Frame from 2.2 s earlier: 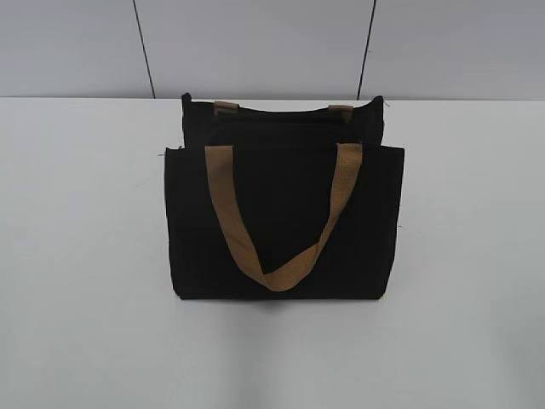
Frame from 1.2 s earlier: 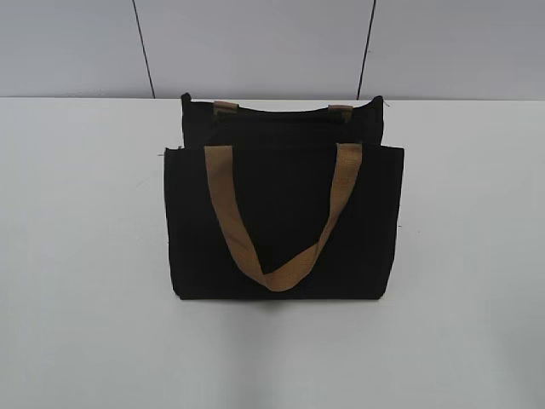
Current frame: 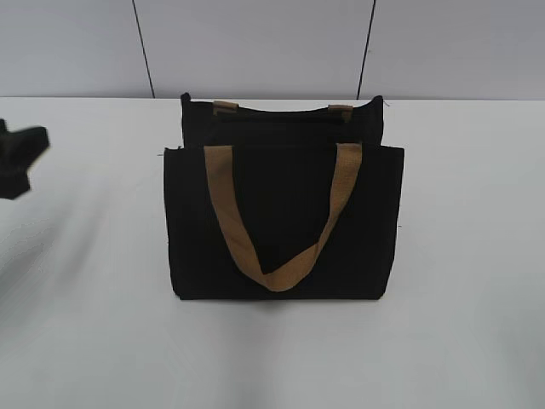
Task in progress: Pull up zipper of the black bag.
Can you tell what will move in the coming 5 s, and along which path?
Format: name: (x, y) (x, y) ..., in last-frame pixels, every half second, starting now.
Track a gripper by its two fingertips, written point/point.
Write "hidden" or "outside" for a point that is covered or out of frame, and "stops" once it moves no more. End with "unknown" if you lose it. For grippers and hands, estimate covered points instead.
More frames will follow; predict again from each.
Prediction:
robot's left gripper: (7, 125)/(41, 132) (152, 199)/(166, 218) (200, 202)/(208, 223) (214, 205)/(215, 206) (181, 166)/(181, 167) (140, 98)/(141, 99) (134, 89)/(136, 90) (135, 90)/(136, 91) (137, 87)/(139, 88) (141, 81)/(142, 83) (142, 80)/(143, 82)
robot's right gripper: outside outside outside outside outside outside outside outside (289, 117)/(335, 97) (140, 123)/(176, 115) (152, 136)/(180, 133)

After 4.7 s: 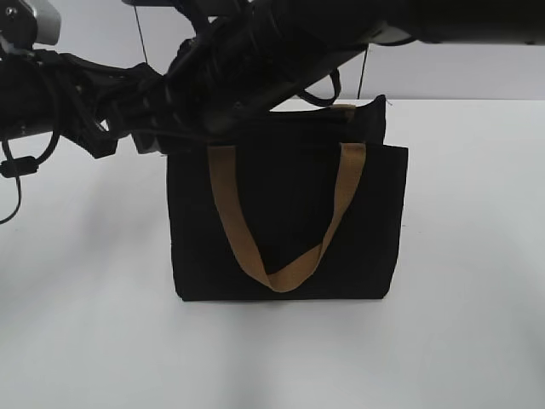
metal zipper pull with ring: hidden hidden hidden (165, 125) (174, 126) (225, 123) (314, 121) (335, 126) (355, 132) stops
robot's left gripper: (142, 80)/(143, 82) (142, 80)/(143, 82) (144, 78)/(145, 79) (135, 107)/(136, 108) (106, 152)/(107, 153) (106, 146)/(107, 147) (114, 146)/(115, 147) (118, 145)/(119, 146) (83, 142)/(116, 157) (63, 169)/(108, 187) outside/(6, 306)
robot's right gripper: (138, 139)/(169, 133) (151, 127)/(178, 125) (161, 133)/(168, 133) (168, 131)/(168, 131) (192, 128)/(192, 128) (241, 126)/(241, 126) (368, 122)/(368, 122) (424, 135)/(426, 134) (392, 140)/(433, 112) (429, 146)/(475, 109) outside

